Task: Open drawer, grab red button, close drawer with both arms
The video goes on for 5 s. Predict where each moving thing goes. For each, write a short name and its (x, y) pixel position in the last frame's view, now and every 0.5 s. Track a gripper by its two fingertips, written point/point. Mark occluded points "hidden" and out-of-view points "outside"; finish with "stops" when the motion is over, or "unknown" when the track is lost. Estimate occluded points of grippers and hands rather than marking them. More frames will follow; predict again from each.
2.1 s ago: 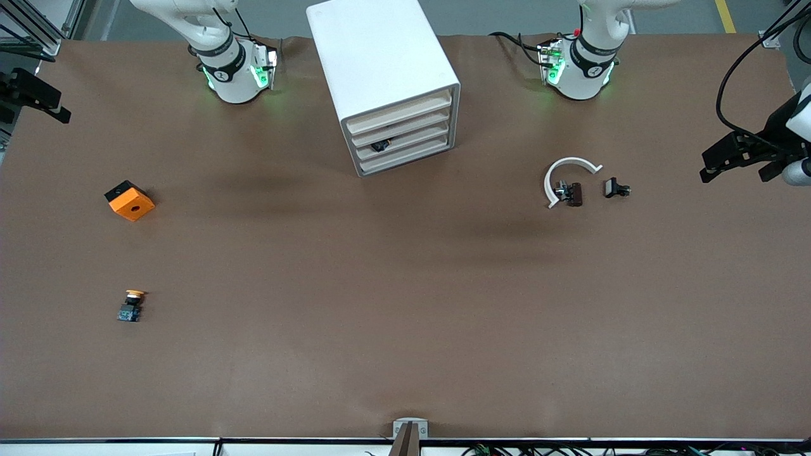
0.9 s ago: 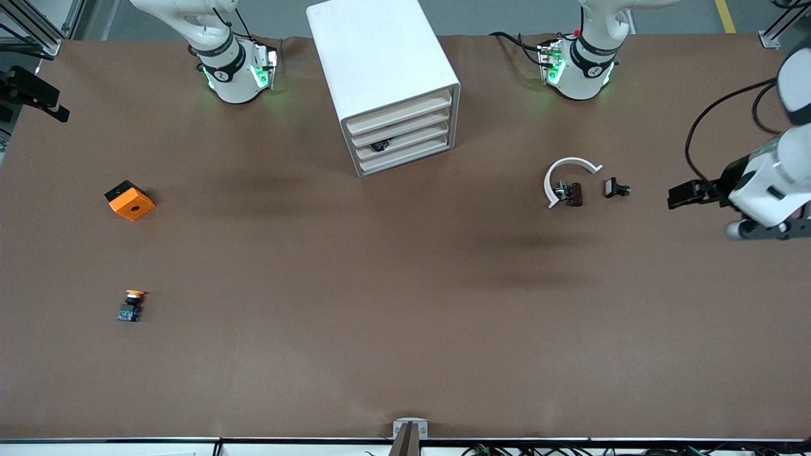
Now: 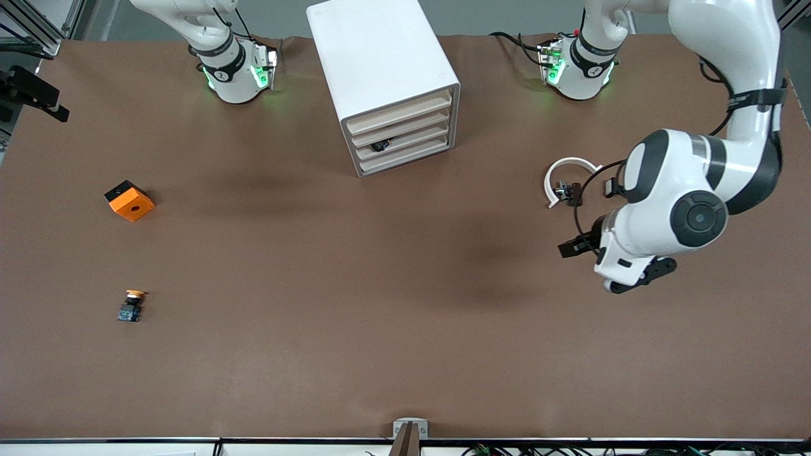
robot's left gripper: (566, 247)/(602, 231) (509, 246)/(535, 218) (468, 230)/(485, 199) (457, 195)/(467, 163) (445, 170)/(451, 142) (433, 148)/(439, 124) (433, 130)/(436, 118) (433, 122)/(435, 110) (430, 109)/(432, 98) (434, 105)/(434, 103) (434, 106)/(434, 104)

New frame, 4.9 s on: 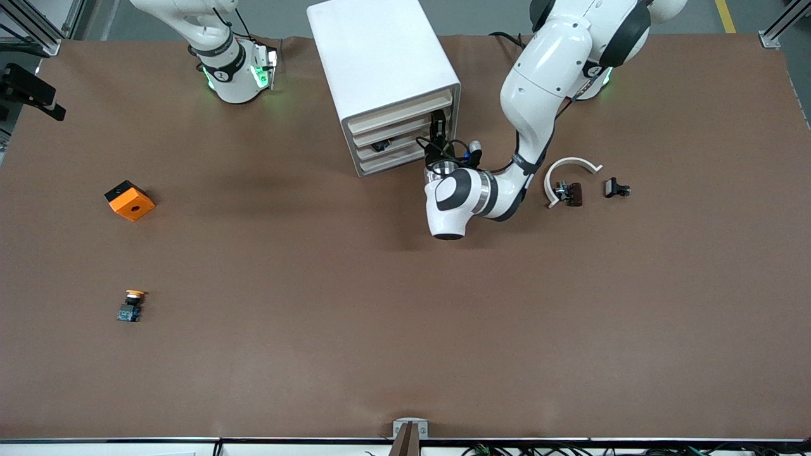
white drawer: (398, 117) (399, 121) (405, 134) (408, 143) stops
red push button: hidden (399, 124) (408, 137) (413, 148) stops
robot's left gripper: (434, 106)/(434, 104) (439, 114)/(439, 113) (447, 133)/(448, 131) (452, 141)/(452, 140) (450, 153)/(452, 145) (455, 185)/(462, 160) (463, 203)/(482, 176) (479, 238)/(504, 216) (495, 279)/(522, 259) (504, 305)/(531, 285) (505, 314)/(533, 296)
robot's right gripper: (9, 116)/(62, 116) (23, 142)/(72, 144) (34, 164)/(81, 166) (37, 182)/(80, 186) (70, 184)/(106, 201) (179, 181)/(213, 205) (261, 157)/(293, 184) (330, 151)/(358, 178) (373, 148)/(402, 171) (392, 144)/(422, 164) (393, 143)/(421, 164)

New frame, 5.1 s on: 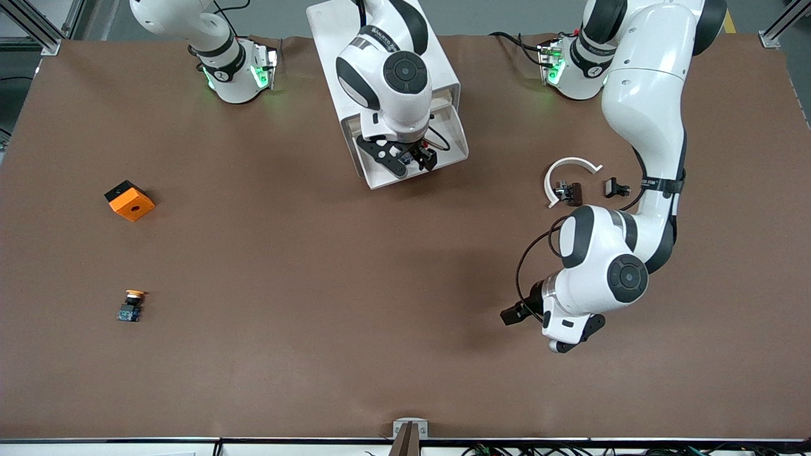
red push button: (412, 149) (412, 149) (412, 149) (412, 149) (412, 149) (412, 149) (412, 149) (393, 162) (350, 191) (293, 220) (229, 249)
robot's left gripper: (505, 315)/(533, 297) (502, 315)/(532, 298) (501, 311)/(533, 295) (485, 299)/(520, 287) (479, 295)/(514, 284) (477, 272)/(514, 265) (477, 266)/(515, 261) (479, 266)/(516, 260) (462, 257)/(499, 251) (436, 237)/(471, 226) (414, 217)/(448, 206)
robot's right gripper: (393, 144)/(421, 165) (390, 146)/(417, 169) (390, 146)/(416, 170) (392, 144)/(418, 167) (394, 141)/(420, 165) (395, 142)/(419, 165) (401, 150)/(412, 160) (395, 154)/(407, 165) (344, 191)/(359, 201) (274, 226)/(290, 233) (218, 257)/(234, 261)

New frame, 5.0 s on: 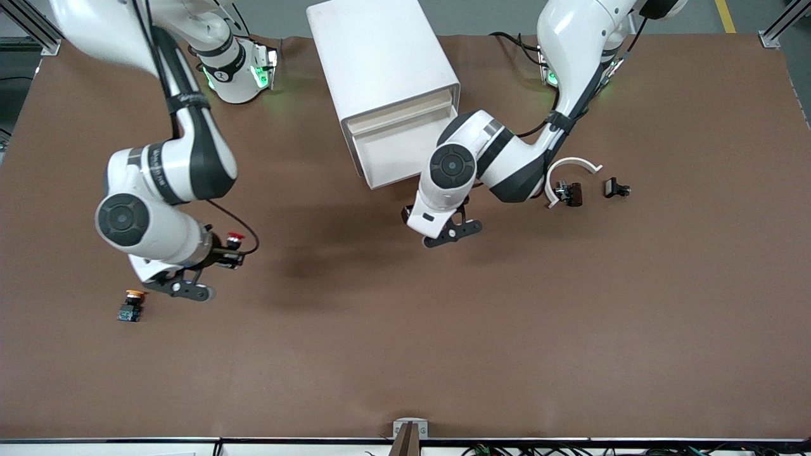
white drawer: (408, 144) (408, 143) (404, 133) (401, 126) (399, 119) stops
red push button: (231, 248) (180, 274) (176, 289) (173, 294) (171, 299) stops
robot's left gripper: (415, 218)/(449, 207) (401, 189)/(434, 181) (394, 170)/(427, 165) (390, 157)/(424, 152) (385, 147)/(418, 139) (385, 145)/(416, 136) (388, 158)/(420, 149) (418, 208)/(454, 204) (481, 238)/(519, 240) (559, 239)/(602, 238) (634, 223)/(680, 219)
robot's right gripper: (220, 256)/(237, 260) (167, 284)/(182, 287) (166, 297)/(181, 299) (161, 304)/(177, 305) (159, 308)/(174, 309) (160, 308)/(175, 309) (157, 310)/(172, 312) (144, 312)/(177, 314) (135, 293)/(171, 296) (83, 246)/(126, 250) (42, 185)/(90, 188)

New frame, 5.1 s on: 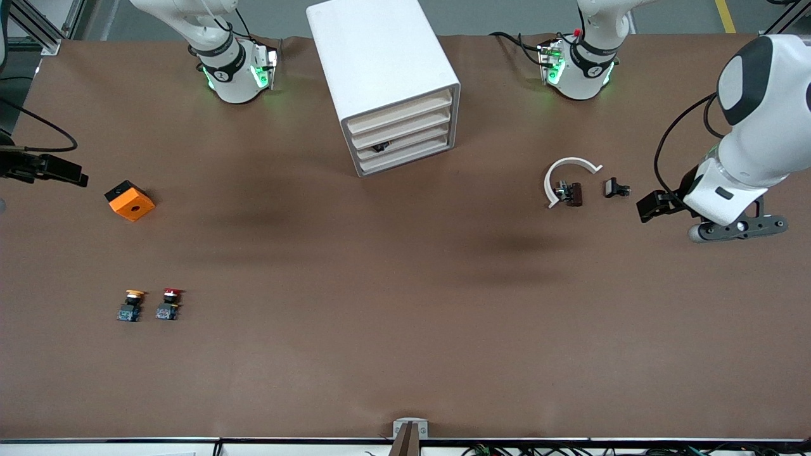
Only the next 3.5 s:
robot's left gripper: (643, 219)/(689, 214) (667, 213)/(713, 208) (667, 208)/(714, 203) (684, 212)/(733, 206) (702, 204)/(754, 197) (705, 193)/(758, 186) stops
robot's right gripper: (36, 178)/(85, 182) (16, 167)/(66, 171) (6, 148)/(57, 156) outside/(53, 145) outside/(46, 124) (9, 112)/(62, 114) (6, 113)/(59, 115) (2, 114)/(56, 116)

